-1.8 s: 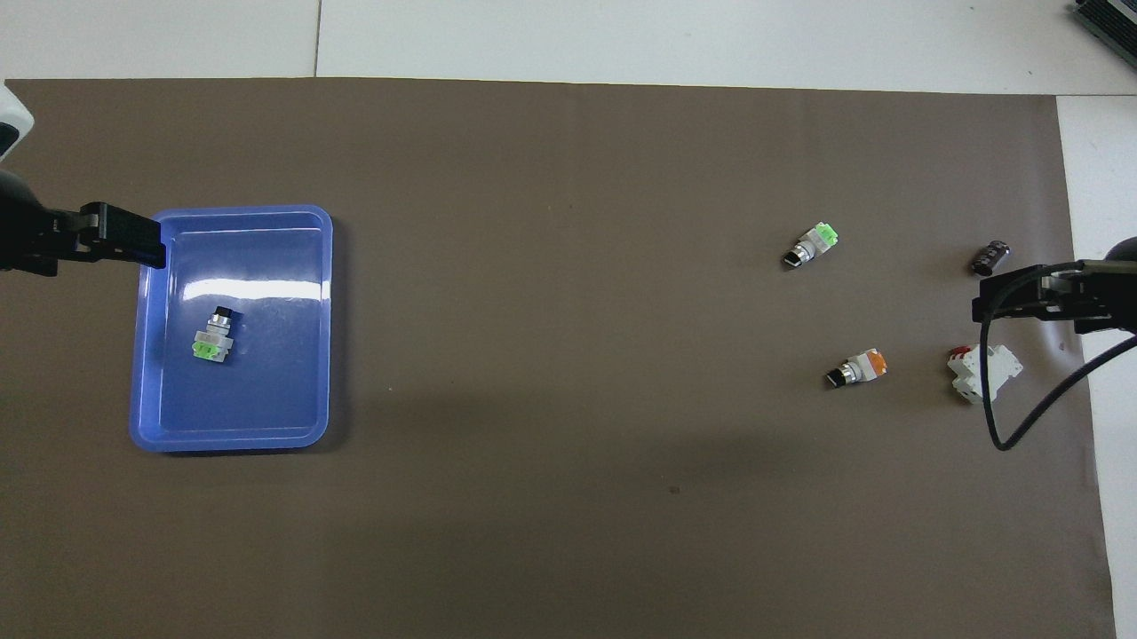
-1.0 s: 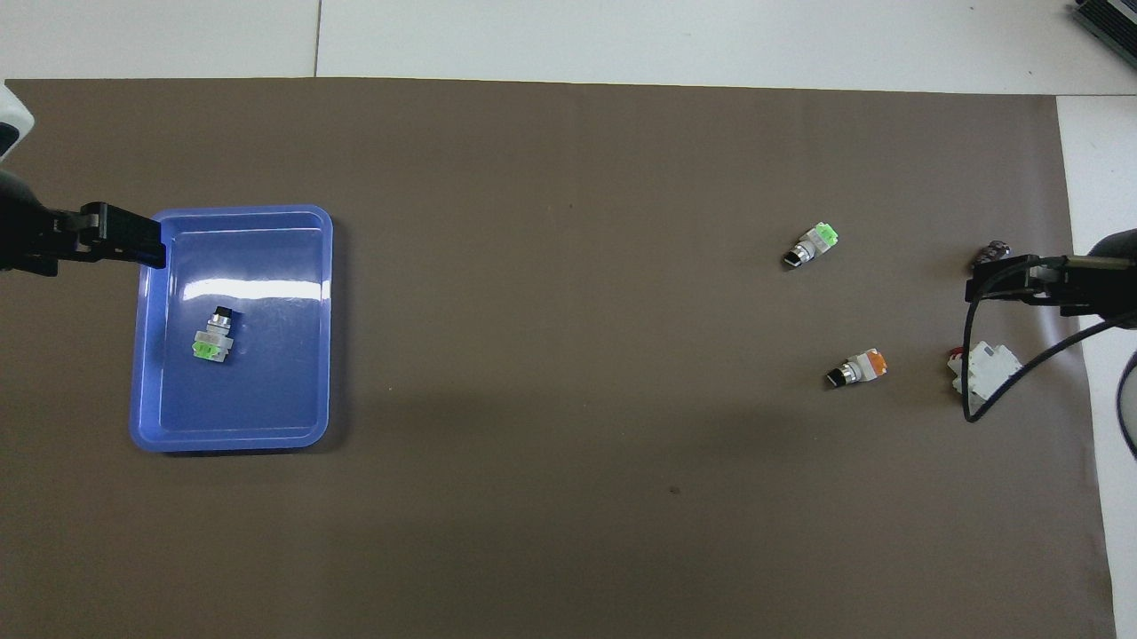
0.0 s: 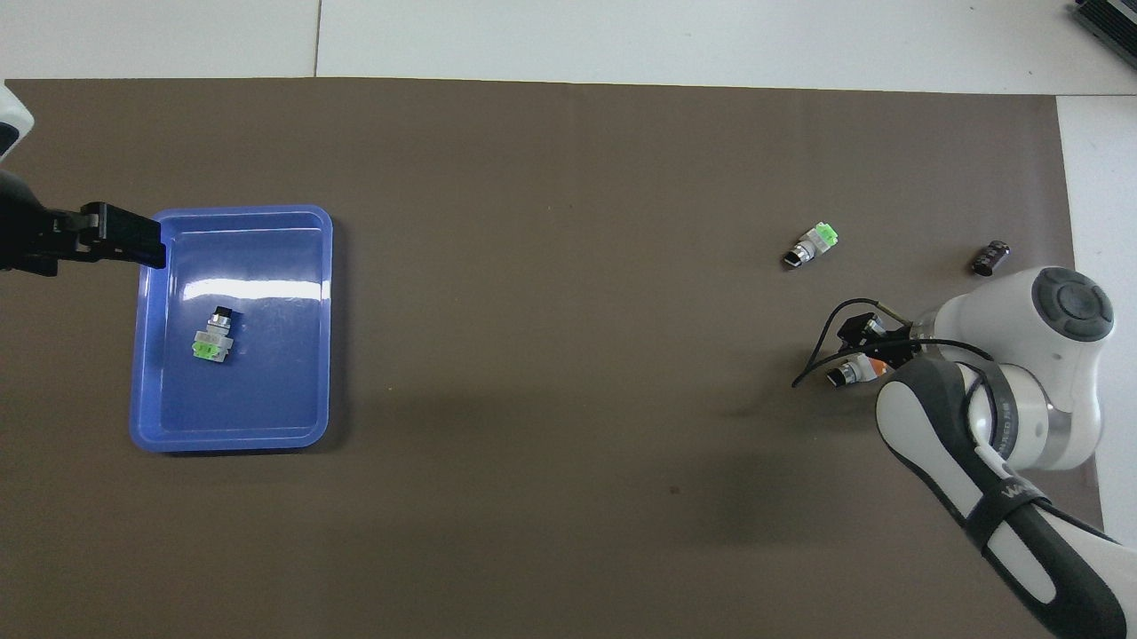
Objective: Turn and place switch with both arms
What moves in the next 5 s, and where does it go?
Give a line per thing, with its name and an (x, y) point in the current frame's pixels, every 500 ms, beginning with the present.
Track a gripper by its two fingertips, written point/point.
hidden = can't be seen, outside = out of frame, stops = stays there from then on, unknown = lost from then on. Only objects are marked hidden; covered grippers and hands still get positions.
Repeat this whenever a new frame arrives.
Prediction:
orange and white switch with black knob: (858, 369) (858, 369) (858, 369) (863, 376) (858, 377) (804, 354) (717, 321) (629, 319) (538, 349) (487, 352) (473, 344)
robot's left gripper: (151, 255)/(47, 262) (151, 255)/(47, 262) (151, 255)/(47, 262) (151, 255)/(47, 262) (151, 255)/(47, 262) (151, 255)/(47, 262) (151, 255)/(48, 263) (206, 279)/(108, 286) (276, 269)/(211, 312) (318, 256)/(286, 311) (376, 281)/(349, 331)
robot's right gripper: (894, 388)/(842, 349) (897, 395)/(847, 355) (893, 397)/(845, 357) (873, 392)/(844, 364) (869, 382)/(849, 363) (817, 362)/(802, 338) (700, 341)/(690, 307) (606, 344)/(599, 302) (489, 387)/(484, 343) (477, 384)/(477, 341) (471, 362)/(475, 320)

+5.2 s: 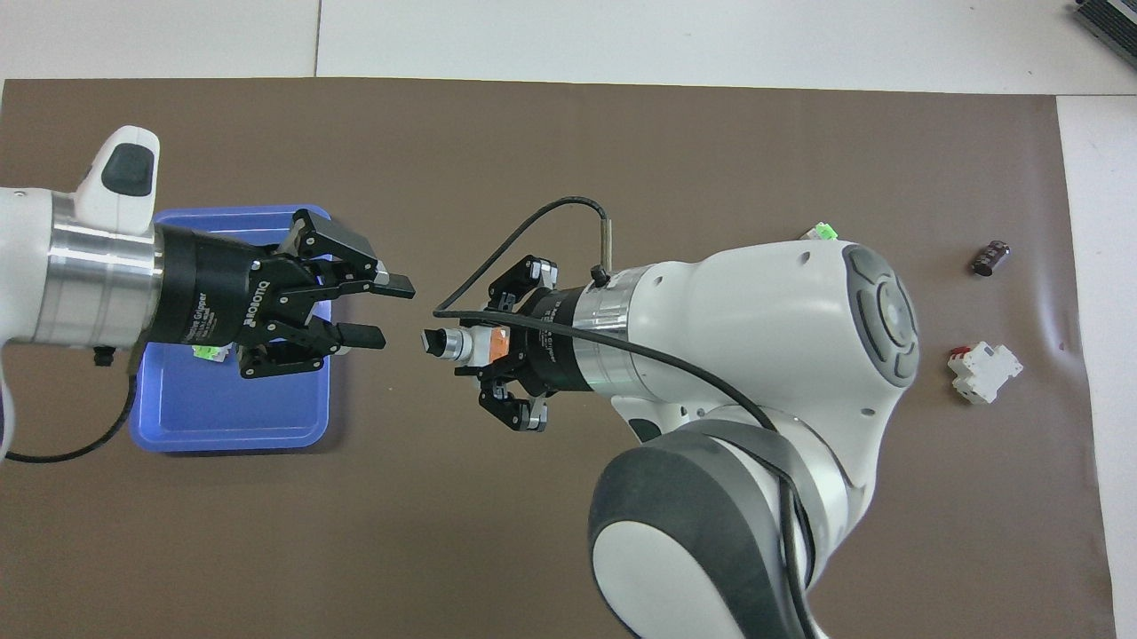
orange and white switch with black knob: (469, 344) (469, 346) (469, 346) (469, 346) (469, 346) (469, 348) (466, 349) (463, 355) (460, 362) (446, 376) (324, 373)
robot's left gripper: (406, 286)/(379, 333) (427, 302)/(407, 336) (430, 320)/(412, 346) (434, 331)/(423, 347) (432, 336)/(426, 342) (431, 338)/(426, 342) (431, 341)/(425, 340) (429, 352)/(424, 347) (427, 361)/(422, 355) (413, 373)/(409, 367) (297, 371)/(292, 367)
robot's right gripper: (461, 368)/(465, 327) (460, 369)/(464, 327) (460, 369)/(464, 327) (461, 369)/(464, 327) (461, 370)/(464, 328) (460, 370)/(464, 328) (460, 371)/(463, 330) (459, 378)/(462, 337) (457, 385)/(460, 343) (465, 383)/(470, 311) (522, 378)/(500, 284)

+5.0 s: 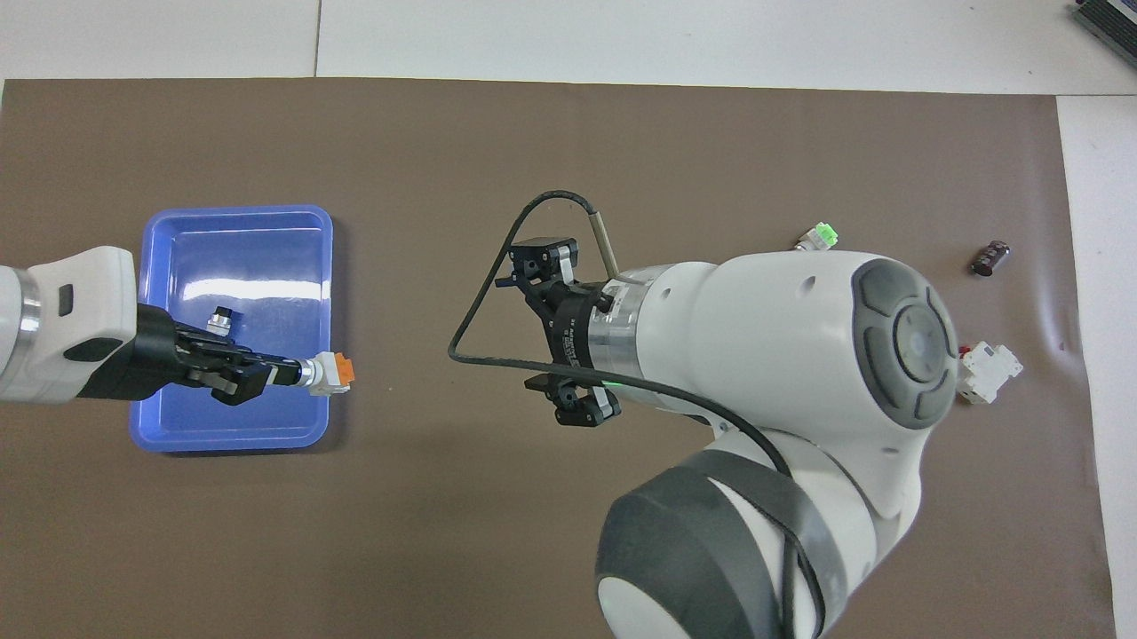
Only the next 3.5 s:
orange and white switch with black knob: (318, 373) (196, 373) (193, 363) (231, 353) stops
robot's left gripper: (290, 371)/(284, 367) (156, 369)/(149, 368) (144, 360)/(136, 361) (225, 350)/(218, 350) (225, 310)/(184, 311) (188, 274)/(104, 274) (173, 281)/(77, 280) (167, 247)/(71, 248)
robot's right gripper: (527, 376)/(502, 283) (683, 290)/(630, 222) (854, 263)/(777, 231) (933, 274)/(845, 250) (1088, 289)/(988, 278) (1122, 305)/(1021, 298) (1113, 316)/(1014, 309) (1108, 316)/(1009, 309)

